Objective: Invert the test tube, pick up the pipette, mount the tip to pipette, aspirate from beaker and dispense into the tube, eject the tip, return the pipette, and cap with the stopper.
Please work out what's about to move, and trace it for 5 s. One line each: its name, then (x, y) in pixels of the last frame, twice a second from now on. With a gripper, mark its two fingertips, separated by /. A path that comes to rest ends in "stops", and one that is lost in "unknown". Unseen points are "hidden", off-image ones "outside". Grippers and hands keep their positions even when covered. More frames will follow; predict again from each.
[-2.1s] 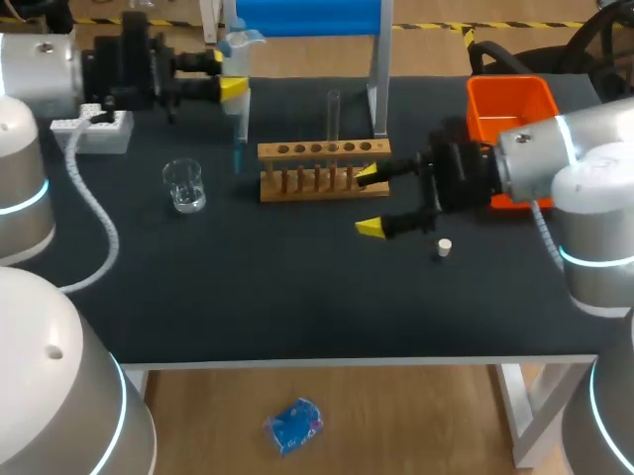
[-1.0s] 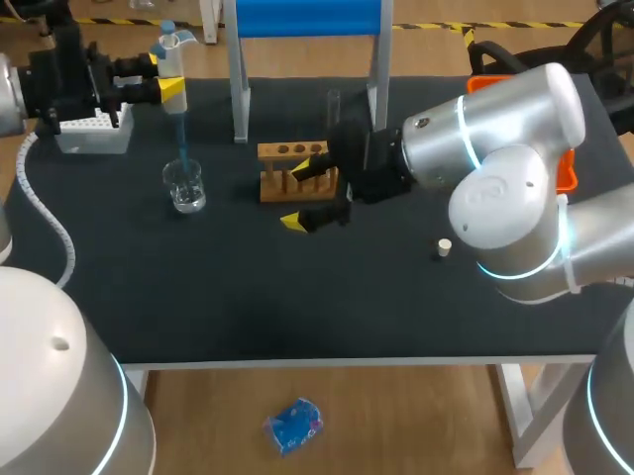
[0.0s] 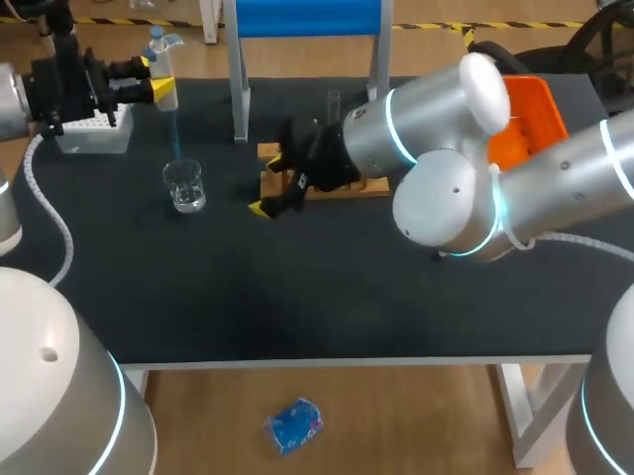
white and blue pipette: (165, 86) (168, 96) (168, 99) (168, 100) (168, 101) (168, 103) (171, 112) (174, 120) stops
robot's left gripper: (168, 67)/(173, 79) (170, 78)/(175, 88) (171, 81)/(176, 91) (170, 81)/(175, 91) (170, 82)/(175, 92) (169, 84)/(174, 94) (172, 95)/(177, 105) (175, 102)/(180, 111) stops
robot's right gripper: (251, 209)/(267, 172) (246, 214)/(262, 178) (245, 217)/(260, 181) (233, 217)/(250, 180) (228, 219)/(246, 182) (228, 219)/(246, 182) (227, 219)/(246, 182) (227, 219)/(246, 182) (227, 219)/(246, 182) (226, 216)/(243, 177) (239, 178)/(248, 136)

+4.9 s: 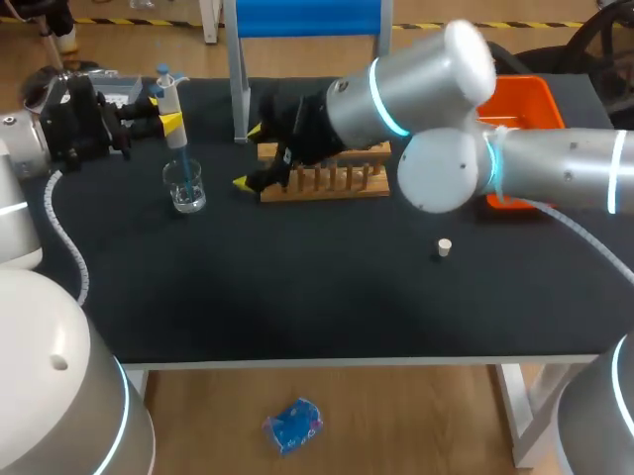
robot's right gripper: (235, 185)/(246, 144) (257, 137)/(257, 95) (242, 97)/(238, 61) (232, 73)/(231, 68) (230, 69)/(230, 68) (189, 53)/(189, 53) (165, 48)/(165, 48) (158, 51)/(158, 51) (147, 57)/(147, 57) stops

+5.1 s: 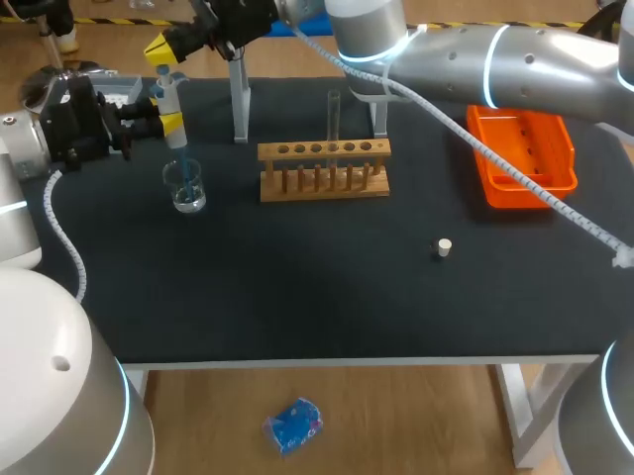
robot's right gripper: (144, 60)/(144, 60) (146, 65)/(146, 65) (147, 70)/(146, 70) (147, 74)/(147, 74) (149, 78)/(149, 78) (150, 81)/(150, 80) (146, 70)/(146, 70) (140, 59)/(140, 59) (163, 46)/(152, 28) (235, 54)/(220, 19) (275, 67)/(266, 28)

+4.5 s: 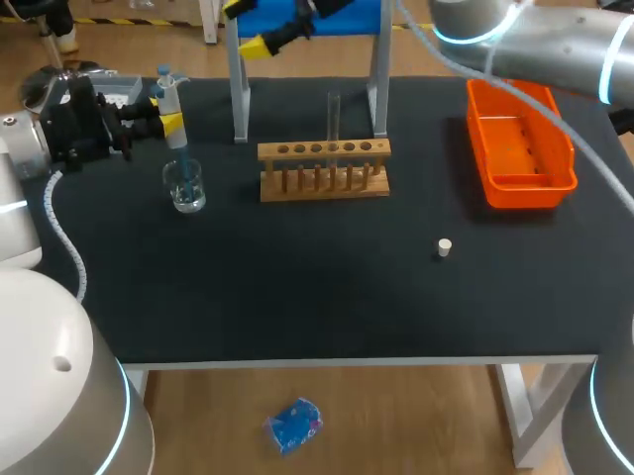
white and blue pipette: (174, 123) (174, 123) (174, 123) (174, 123) (174, 123) (174, 123) (174, 123) (174, 123) (173, 120) (170, 111) (168, 101)
robot's left gripper: (176, 105)/(181, 114) (176, 105)/(181, 114) (176, 105)/(181, 114) (176, 105)/(181, 114) (176, 105)/(181, 114) (176, 105)/(181, 114) (176, 105)/(181, 114) (176, 105)/(181, 114) (176, 105)/(181, 114) (171, 94)/(176, 103) (170, 80)/(175, 90)
robot's right gripper: (235, 54)/(220, 19) (275, 67)/(266, 28) (294, 68)/(290, 29) (345, 73)/(342, 34) (366, 93)/(358, 58) (364, 110)/(356, 76) (359, 121)/(351, 88) (353, 123)/(347, 90) stops

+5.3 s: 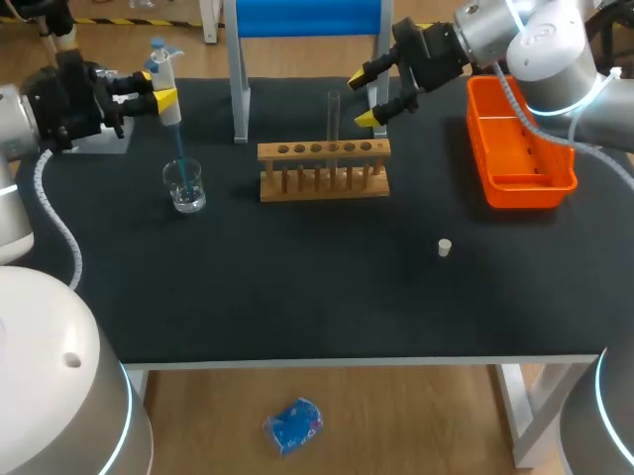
white and blue pipette: (167, 99) (163, 54) (160, 28) hidden (349, 0) (348, 0) (346, 0) (344, 0) stops
robot's left gripper: (170, 80)/(175, 89) (164, 39)/(170, 49) outside outside outside outside outside outside outside outside outside

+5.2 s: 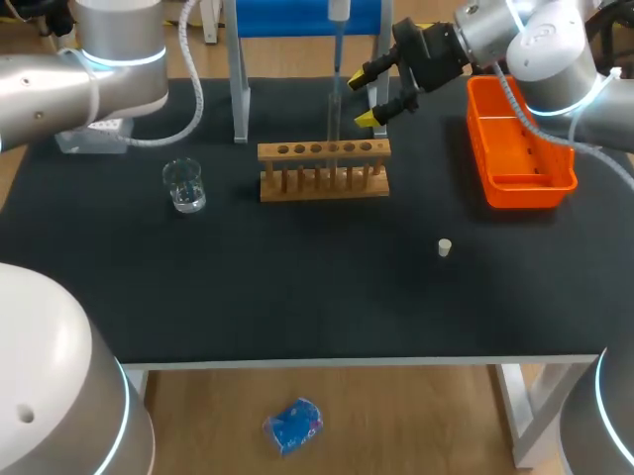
white and blue pipette: (340, 0) (341, 0) (341, 0) (336, 0) (335, 2) (336, 2) (337, 4) (338, 11) (339, 18) stops
robot's left gripper: outside outside outside outside outside outside outside outside outside outside outside/(350, 4)

